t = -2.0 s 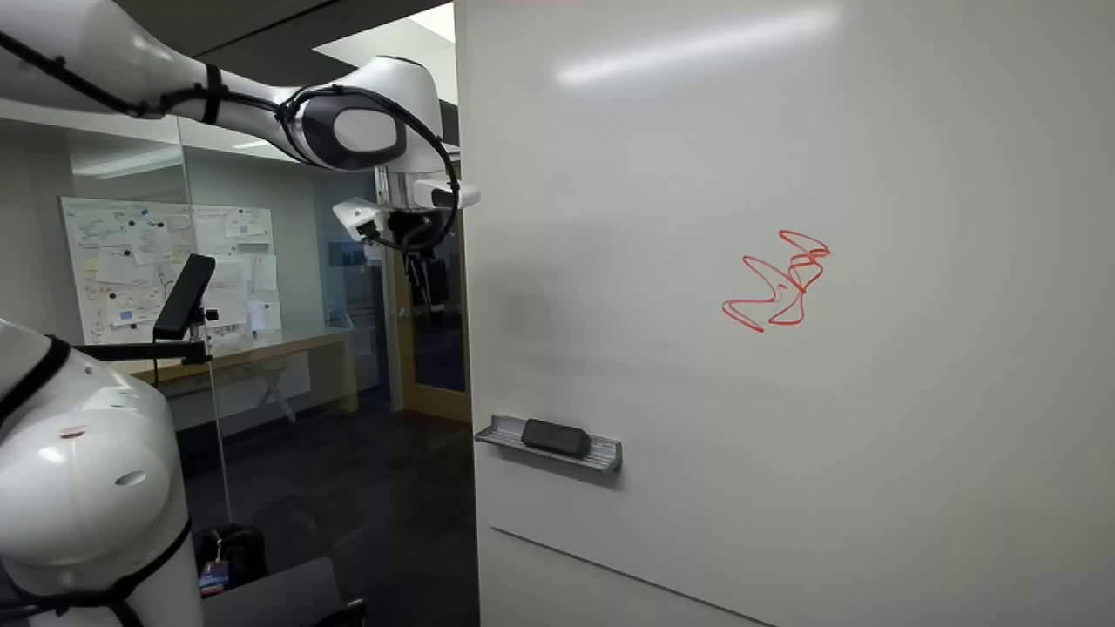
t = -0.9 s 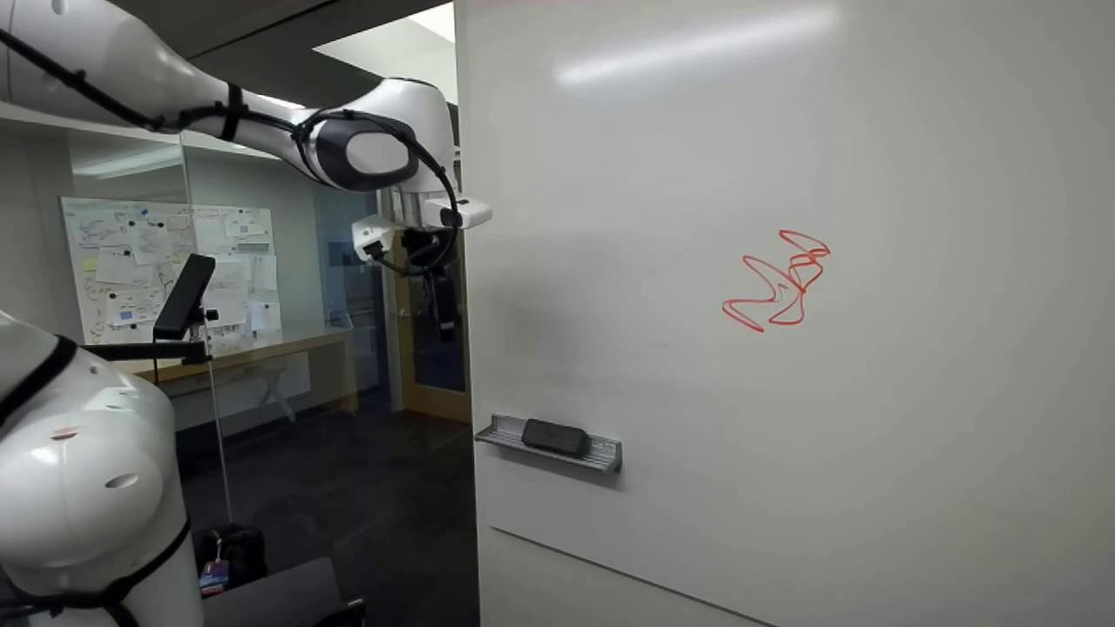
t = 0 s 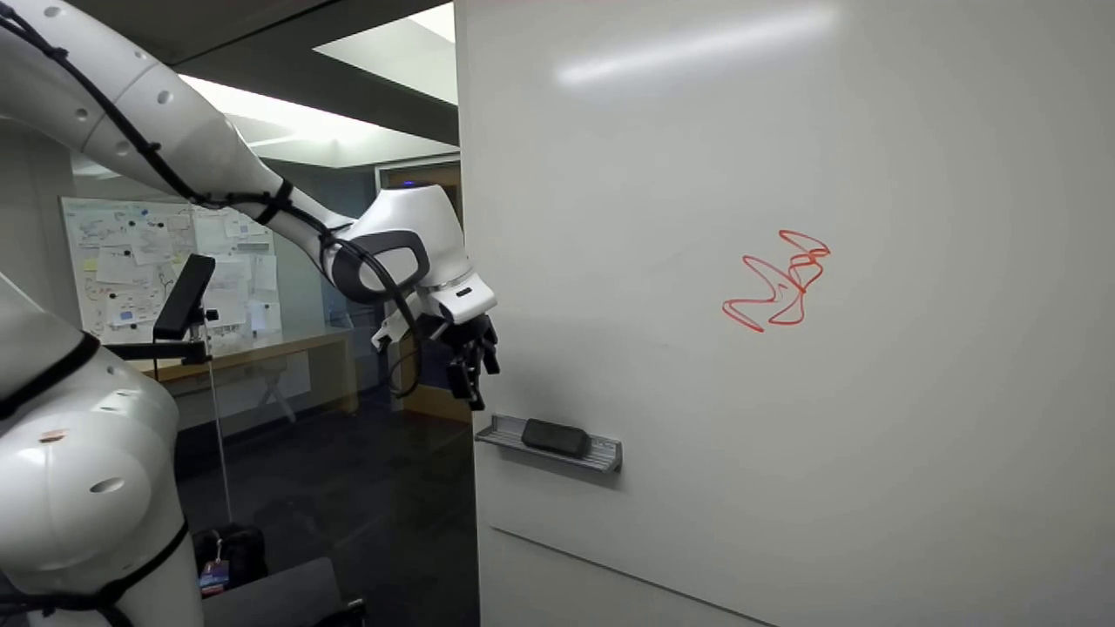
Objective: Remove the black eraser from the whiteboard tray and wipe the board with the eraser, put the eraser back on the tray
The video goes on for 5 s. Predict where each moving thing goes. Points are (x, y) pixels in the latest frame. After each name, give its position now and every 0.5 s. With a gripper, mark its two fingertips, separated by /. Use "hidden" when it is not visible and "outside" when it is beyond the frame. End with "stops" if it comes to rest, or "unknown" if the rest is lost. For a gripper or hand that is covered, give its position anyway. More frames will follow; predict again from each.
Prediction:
gripper: (481, 406)/(494, 372) (500, 399)/(513, 362) (502, 402)/(517, 363) (508, 416)/(527, 374) (507, 416)/(523, 374) (509, 437)/(523, 394) (510, 451)/(525, 407) (511, 453)/(526, 408) (533, 432)/(547, 388) stops

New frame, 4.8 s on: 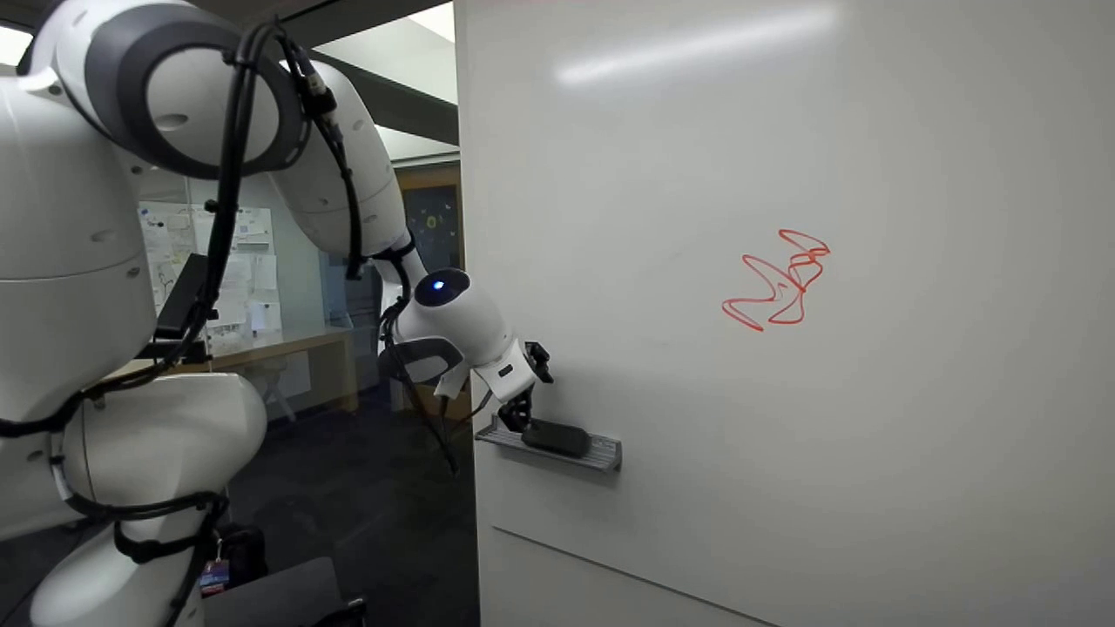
black eraser: (556, 439) (556, 439) (556, 439) (556, 439) (556, 439) (556, 439) (559, 436) (572, 409) (589, 370) (608, 329) (614, 301)
gripper: (535, 427)/(548, 384) (532, 434)/(543, 392) (536, 440)/(549, 398) (544, 445)/(560, 405) (546, 452)/(563, 413) (552, 450)/(561, 426) (555, 450)/(564, 428) (567, 423)/(576, 401) (585, 386)/(596, 362) (605, 344)/(618, 316) (608, 316)/(618, 288)

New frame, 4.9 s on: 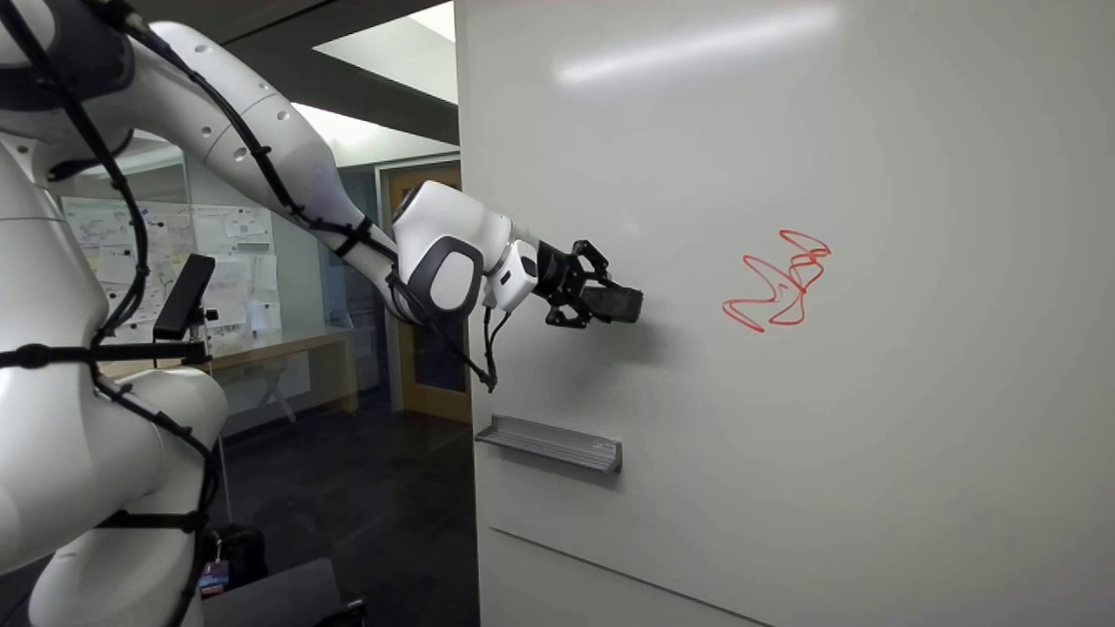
black eraser: (611, 303) (628, 290) (666, 272) (706, 254) (735, 255) (764, 256) (790, 253) (801, 245) (791, 261) (764, 304) (752, 323)
gripper: (609, 318)/(618, 289) (621, 308)/(630, 279) (677, 274)/(686, 243) (693, 264)/(701, 235) (697, 259)/(706, 229) (734, 269)/(747, 238) (776, 263)/(793, 232) (782, 256)/(800, 226) (774, 267)/(793, 238) (744, 312)/(763, 286) (716, 349)/(736, 326)

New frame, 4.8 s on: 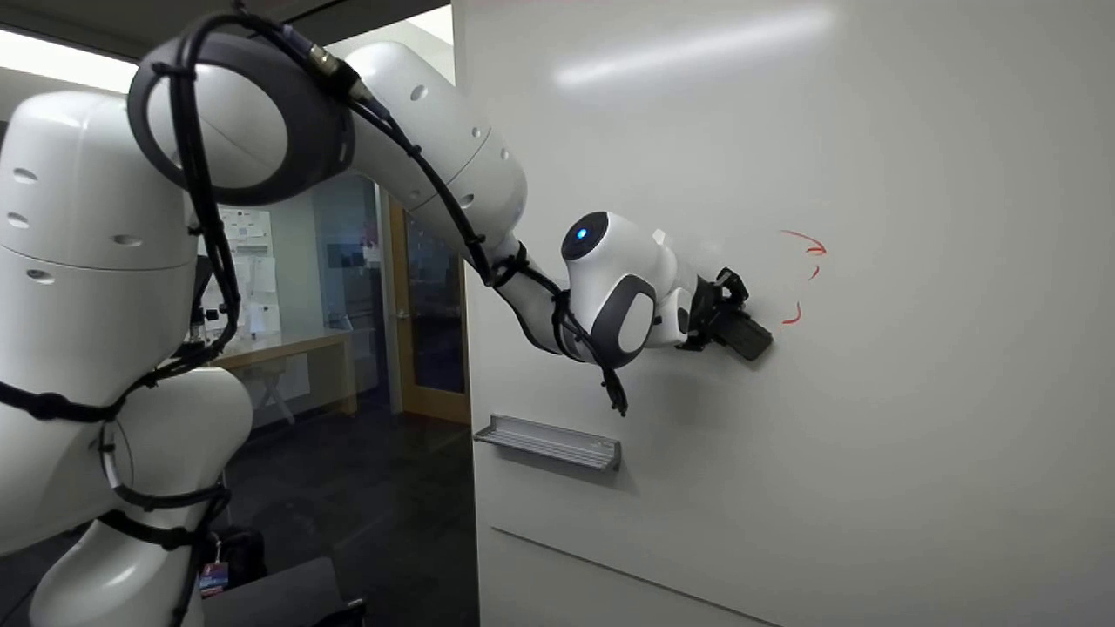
black eraser: (742, 334) (767, 306) (792, 277) (816, 257) (839, 256) (833, 272) (799, 298) (757, 326) (704, 341) (662, 343) (639, 347)
gripper: (723, 339)/(743, 315) (723, 349)/(742, 325) (762, 306)/(782, 280) (798, 251)/(817, 221) (826, 252)/(846, 220) (822, 277)/(843, 247) (786, 304)/(808, 278) (736, 330)/(757, 307) (688, 351)/(707, 329) (648, 352)/(662, 330) (626, 356)/(636, 334)

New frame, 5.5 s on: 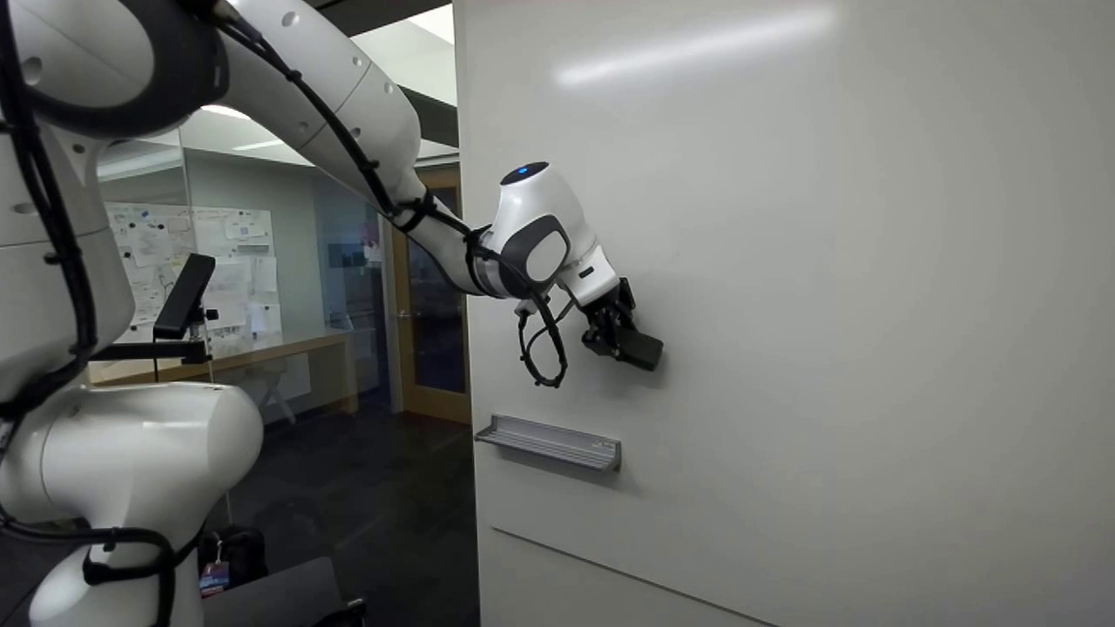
black eraser: (636, 348) (606, 355) (558, 371) (525, 384) (529, 391) (532, 399) (532, 409) (533, 421) (543, 419) (550, 421) (548, 440)
gripper: (624, 357)/(633, 335) (598, 363)/(606, 343) (552, 374)/(560, 356) (507, 396)/(518, 376) (505, 404)/(516, 383) (524, 413)/(532, 393) (526, 417)/(533, 397) (525, 429)/(533, 410) (536, 431)/(545, 411) (546, 422)/(555, 402) (538, 433)/(553, 400)

